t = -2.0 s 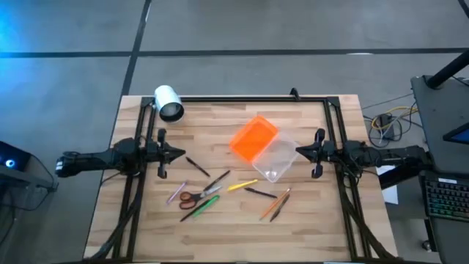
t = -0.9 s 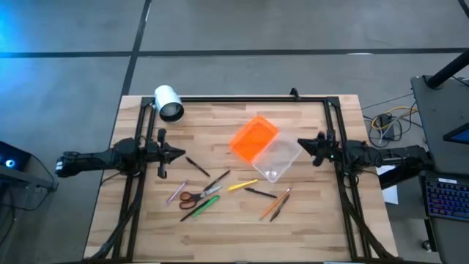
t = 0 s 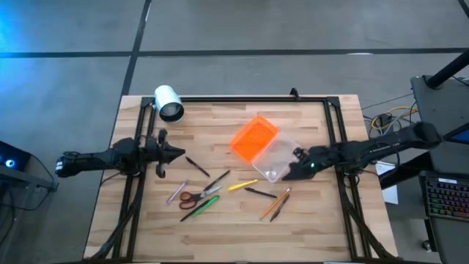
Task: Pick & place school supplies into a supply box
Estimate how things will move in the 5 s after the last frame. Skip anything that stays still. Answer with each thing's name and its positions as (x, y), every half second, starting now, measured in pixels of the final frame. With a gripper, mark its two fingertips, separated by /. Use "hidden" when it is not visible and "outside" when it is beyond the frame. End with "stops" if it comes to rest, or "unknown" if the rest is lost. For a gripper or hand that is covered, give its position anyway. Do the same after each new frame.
robot's left gripper: (186, 152)/(186, 153) (187, 152)/(187, 152) (178, 132)/(178, 132) (211, 159)/(211, 159) (235, 187)/(235, 187) (257, 215)/(257, 215) (263, 222)/(263, 222) (264, 227)/(264, 227) (260, 215)/(260, 215) (261, 221)/(261, 221) (262, 221)/(262, 221)
robot's right gripper: (283, 181)/(283, 181) (282, 200)/(282, 200) (291, 198)/(291, 198) (294, 193)/(294, 193) (300, 182)/(300, 182) (304, 188)/(304, 188) (306, 188)/(306, 188) (305, 184)/(305, 184) (304, 184)/(304, 183) (298, 185)/(298, 185) (297, 192)/(293, 186)

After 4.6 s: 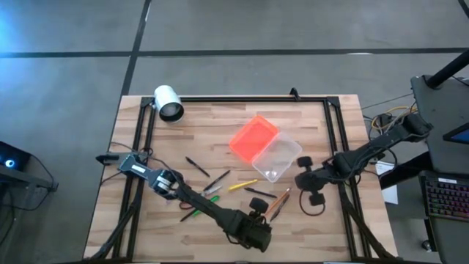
orange pencil: (276, 204) (276, 204) (276, 206) (277, 206) (277, 205) (277, 205) (277, 205) (277, 205) (277, 204) (275, 199) (278, 166)
robot's left gripper: (261, 221)/(261, 221) (262, 221)/(262, 221) (259, 220)/(259, 220) (260, 219)/(260, 219) (261, 217)/(261, 217) (262, 217)/(262, 217) (262, 217)/(262, 217) (262, 216)/(262, 216) (263, 216)/(263, 216) (263, 212)/(263, 212) (254, 209)/(254, 209)
robot's right gripper: (297, 186)/(297, 186) (296, 191)/(291, 185) (293, 189)/(289, 182) (294, 189)/(290, 181) (298, 189)/(294, 181) (298, 193)/(294, 185) (295, 194)/(291, 187) (295, 193)/(292, 188) (294, 192)/(292, 190) (293, 190)/(293, 190) (294, 165)/(294, 165)

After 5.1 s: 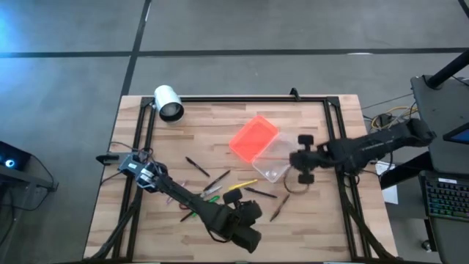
robot's left gripper: (254, 211)/(254, 211) (253, 213)/(253, 213) (248, 208)/(248, 208) (246, 206)/(246, 206) (230, 174)/(230, 174) (201, 186)/(204, 191) (192, 190)/(195, 195) (187, 199)/(189, 204) (188, 197)/(190, 202) (184, 198)/(185, 203) (188, 200)/(189, 205)
robot's right gripper: (293, 159)/(293, 159) (299, 153)/(299, 152) (295, 156)/(295, 156) (295, 150)/(294, 141) (297, 156)/(300, 147) (302, 162)/(304, 152) (300, 168)/(301, 159) (298, 170)/(300, 160) (293, 173)/(294, 163) (287, 173)/(289, 163) (286, 172)/(288, 162)

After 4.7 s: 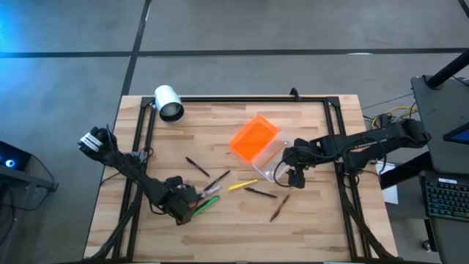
red-handled scissors: (197, 197) (199, 197) (202, 196) (207, 193) (244, 170) (272, 157) (276, 156) (276, 157) (274, 163) stops
green pen: (206, 206) (206, 206) (210, 209) (214, 214) stops
robot's left gripper: (187, 200)/(188, 205) (186, 198)/(188, 202) (190, 198)/(191, 200) (201, 202)/(202, 204) (237, 180)/(239, 182) (268, 165)/(270, 167) (274, 168)/(276, 169) (270, 168)/(273, 170) (270, 166)/(274, 168) (265, 178)/(268, 182) (223, 191)/(227, 195)
robot's right gripper: (286, 173)/(288, 163) (286, 171)/(288, 162) (286, 169)/(288, 159) (290, 152)/(294, 143) (299, 146)/(303, 139) (309, 144)/(311, 136) (309, 145)/(311, 137) (309, 146)/(312, 138) (309, 147)/(312, 139) (308, 148)/(311, 140) (306, 150)/(309, 142)

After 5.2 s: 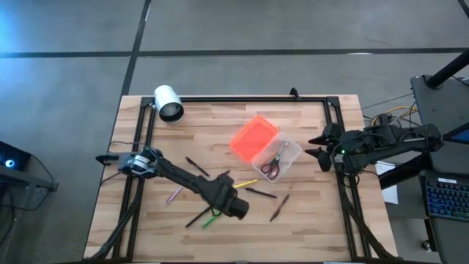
light purple pen: (177, 192) (177, 192) (177, 192) (177, 192) (177, 192) (177, 192) (197, 189) (223, 185) (265, 169) (269, 165) (274, 162)
robot's left gripper: (211, 195)/(215, 198) (183, 186)/(187, 188) (178, 183)/(182, 185) (179, 184)/(183, 187) (179, 184)/(182, 186) (179, 185)/(180, 185) (191, 187)/(192, 187) (226, 177)/(227, 178) (269, 161)/(269, 161) (280, 148)/(281, 149) (270, 154)/(274, 158)
robot's right gripper: (305, 151)/(308, 143) (305, 152)/(308, 144) (301, 155)/(305, 147) (298, 157)/(302, 150) (297, 158)/(301, 151) (297, 158)/(301, 151) (296, 157)/(300, 150) (293, 160)/(296, 153) (299, 153)/(303, 146) (302, 154)/(306, 148) (302, 156)/(306, 149)

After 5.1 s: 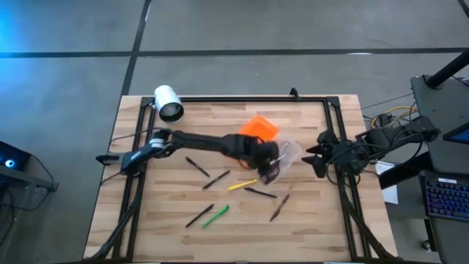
brown pen: (280, 208) (280, 208) (280, 208) (280, 208) (280, 208) (282, 199) (286, 171) (274, 155) (271, 158) stops
robot's left gripper: (265, 164)/(268, 169) (256, 189)/(260, 195) (252, 202)/(257, 206) (250, 208)/(256, 211) (249, 208)/(255, 211) (250, 206)/(256, 209) (250, 201)/(256, 205) (252, 195)/(258, 196) (241, 179)/(248, 181) (208, 170)/(213, 173) (194, 172)/(194, 177)
robot's right gripper: (303, 159)/(306, 152) (305, 188)/(304, 178) (300, 203)/(294, 194) (291, 207)/(285, 198) (289, 203)/(286, 200) (287, 196)/(287, 196) (289, 161)/(289, 161) (283, 152)/(283, 149) (285, 152)/(286, 142) (301, 153)/(304, 143) (302, 160)/(305, 150)

